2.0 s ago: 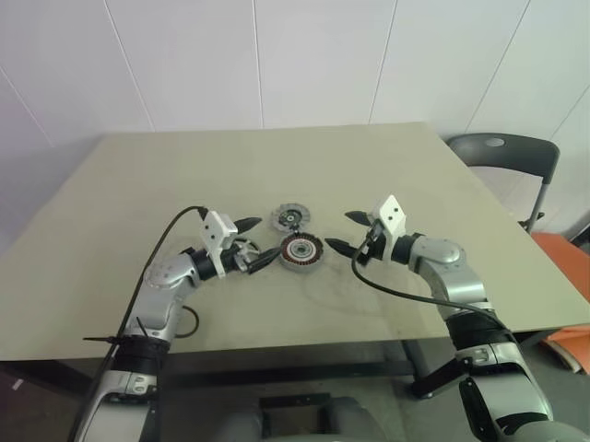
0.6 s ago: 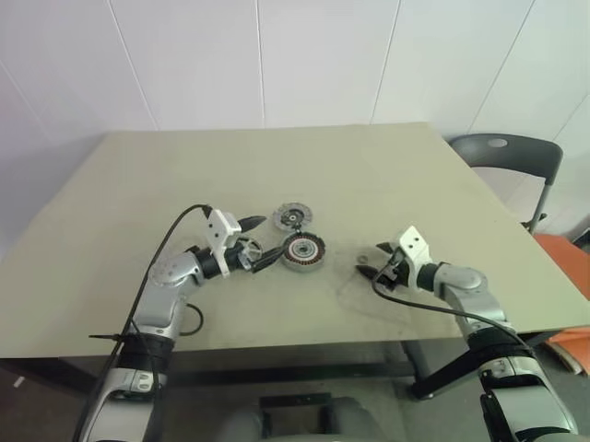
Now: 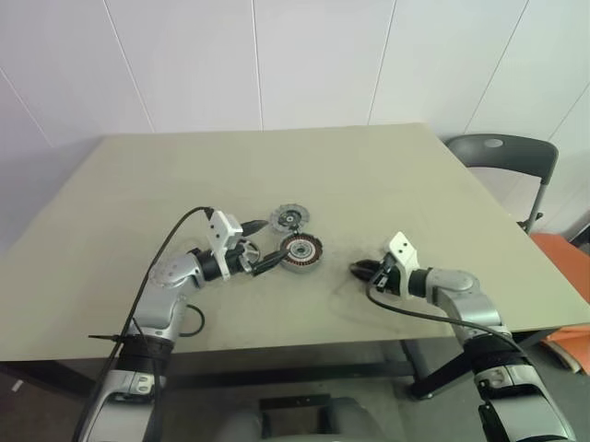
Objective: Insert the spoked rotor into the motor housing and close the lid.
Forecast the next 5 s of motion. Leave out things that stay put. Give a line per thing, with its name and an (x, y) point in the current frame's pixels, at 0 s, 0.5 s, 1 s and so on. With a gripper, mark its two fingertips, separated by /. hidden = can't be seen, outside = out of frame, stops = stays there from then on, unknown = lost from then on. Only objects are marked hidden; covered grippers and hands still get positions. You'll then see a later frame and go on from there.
small metal bearing ring: (358, 263) (311, 241) (295, 242) (301, 247) stops
left gripper: (268, 222)/(289, 250) (260, 237)/(281, 266) (254, 242)/(277, 268) (254, 241)/(277, 267) (254, 241)/(277, 267) (256, 240)/(279, 265) (257, 239)/(280, 264) (256, 239)/(280, 264) (256, 239)/(280, 264) (257, 239)/(280, 264) (253, 238)/(275, 262)
right gripper: (353, 263)/(349, 268) (310, 236)/(307, 242) (293, 239)/(291, 245) (299, 243)/(297, 248) (301, 245)/(299, 250) (299, 245)/(297, 250) (299, 245)/(298, 250) (299, 245)/(298, 250) (298, 245)/(297, 250) (298, 246)/(297, 251) (292, 244)/(291, 248)

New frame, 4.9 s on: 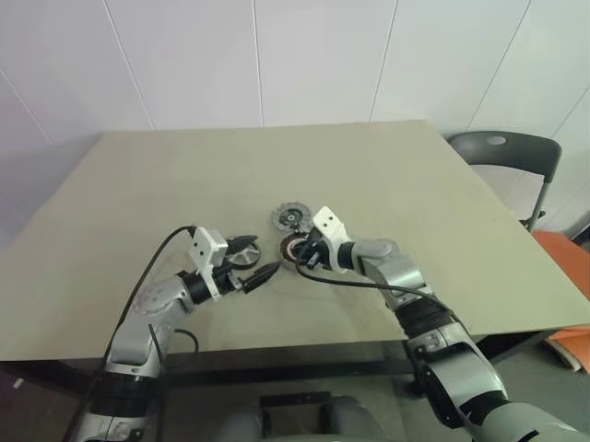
spoked rotor: (242, 252) (242, 252) (242, 252) (242, 252) (242, 252) (242, 252) (242, 250) (253, 220) (301, 232) (312, 243) (308, 241)
left gripper: (258, 237)/(281, 262) (234, 245)/(248, 262) (210, 253)/(215, 262) (218, 250)/(221, 257) (230, 242)/(227, 252) (230, 248)/(229, 252) (227, 252)/(226, 256) (236, 225)/(235, 229) (281, 233)/(280, 238) (294, 240)/(293, 245) (290, 240)/(289, 245)
right gripper: (294, 247)/(292, 251) (286, 232)/(285, 236) (278, 217)/(278, 221) (276, 210)/(276, 214) (277, 210)/(277, 214) (277, 210)/(277, 214) (289, 220)/(289, 224) (336, 259)/(336, 262) (336, 261)/(336, 264) (334, 262)/(334, 265) (331, 262)/(331, 264)

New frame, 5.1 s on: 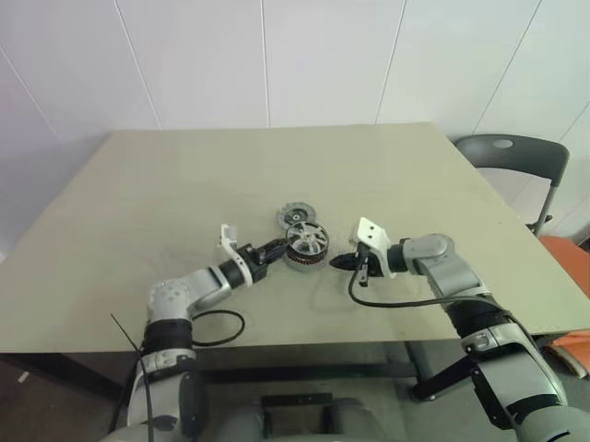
left gripper: (289, 240)/(289, 245) (289, 242)/(288, 247) (287, 241)/(286, 246) (288, 242)/(287, 247) (293, 239)/(289, 249) (259, 218)/(257, 223) (313, 214)/(313, 218) (300, 242)/(301, 246) (313, 214)/(313, 218) (283, 219)/(283, 223) (255, 251)/(256, 254)
right gripper: (330, 262)/(330, 264) (337, 253)/(337, 256) (358, 255)/(358, 258) (357, 254)/(357, 258) (357, 253)/(357, 257) (356, 251)/(356, 255) (350, 250)/(350, 253) (346, 248)/(346, 251) (336, 243)/(336, 247) (312, 232)/(312, 235) (295, 246)/(295, 250)

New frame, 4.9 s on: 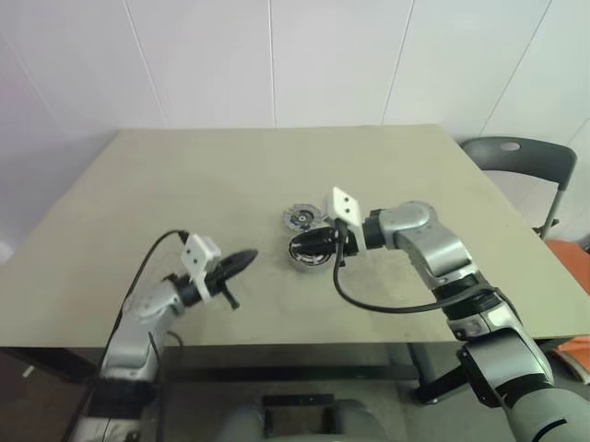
spoked rotor: (311, 250) (307, 250) (305, 250) (304, 250) (307, 246) (311, 254) (306, 260) (288, 258) stops
round motor housing: (311, 253) (307, 252) (305, 252) (304, 252) (307, 249) (311, 257) (306, 264) (288, 262) stops
grey round lid: (302, 218) (299, 218) (296, 218) (299, 218) (320, 212) (339, 227) (344, 245) (331, 251) stops
left gripper: (256, 250)/(257, 253) (249, 255)/(251, 258) (248, 268)/(250, 271) (247, 271)/(249, 274) (247, 271)/(248, 274) (246, 272)/(247, 275) (244, 273)/(245, 276) (242, 275)/(244, 277) (241, 271)/(243, 274) (244, 269)/(246, 271) (245, 268)/(247, 271)
right gripper: (290, 242)/(290, 247) (316, 259)/(316, 263) (330, 272)/(330, 276) (325, 264)/(325, 268) (317, 263)/(318, 267) (314, 270)/(314, 274) (300, 275)/(301, 279) (272, 268)/(273, 273) (276, 258)/(276, 262) (352, 227)/(353, 232) (367, 239)/(369, 245)

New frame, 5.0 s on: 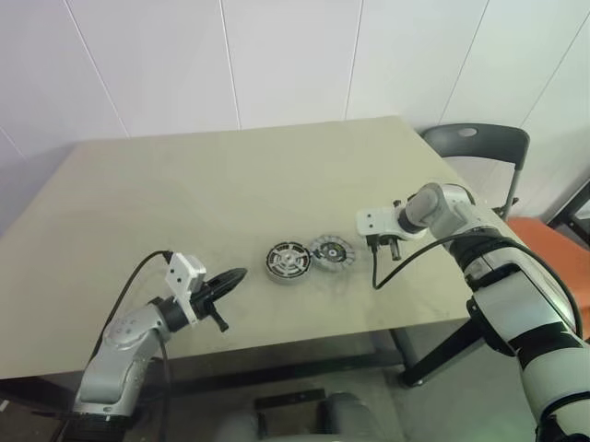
spoked rotor: (289, 260) (287, 260) (273, 260) (268, 260) (267, 259) (275, 259) stops
round motor housing: (289, 263) (287, 263) (273, 263) (268, 264) (267, 263) (275, 262) stops
grey round lid: (333, 252) (331, 252) (315, 240) (303, 234) (283, 231) (284, 236) (284, 235) (285, 235) (283, 236) stops
left gripper: (245, 268)/(247, 271) (245, 265)/(247, 268) (252, 265)/(253, 268) (252, 265)/(253, 268) (252, 265)/(253, 268) (251, 263)/(253, 266) (252, 263)/(253, 265) (253, 262)/(254, 265) (254, 261)/(255, 264) stops
right gripper: (367, 239)/(369, 245) (352, 249)/(354, 254) (335, 240)/(336, 245) (315, 227)/(315, 231) (284, 249)/(285, 254) (292, 238)/(293, 242) (284, 240)/(286, 248) (276, 242)/(278, 253) (281, 235)/(278, 252) (284, 230)/(280, 253) (287, 232)/(285, 257)

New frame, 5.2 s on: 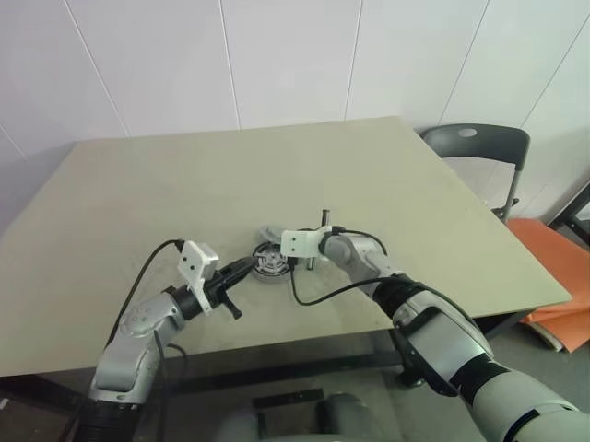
grey round lid: (279, 238) (281, 238) (279, 239) (276, 238) (277, 238) (278, 239) (278, 239) (277, 239) (275, 239) (271, 239) (262, 235)
left gripper: (256, 258)/(257, 261) (257, 258)/(258, 261) (257, 259)/(258, 261) (258, 258)/(259, 261) (258, 259)/(259, 262) (258, 261)/(259, 263) (258, 261)/(259, 263) (258, 261)/(259, 264) (257, 261)/(258, 264) (256, 258)/(257, 262) (256, 246)/(255, 258)
right gripper: (290, 234)/(289, 258) (289, 234)/(287, 254) (283, 234)/(282, 248) (272, 232)/(273, 239) (267, 232)/(267, 238) (264, 235)/(265, 239) (269, 233)/(270, 238) (266, 234)/(266, 238) (261, 236)/(261, 239) (260, 234)/(260, 238) (251, 229)/(251, 234)

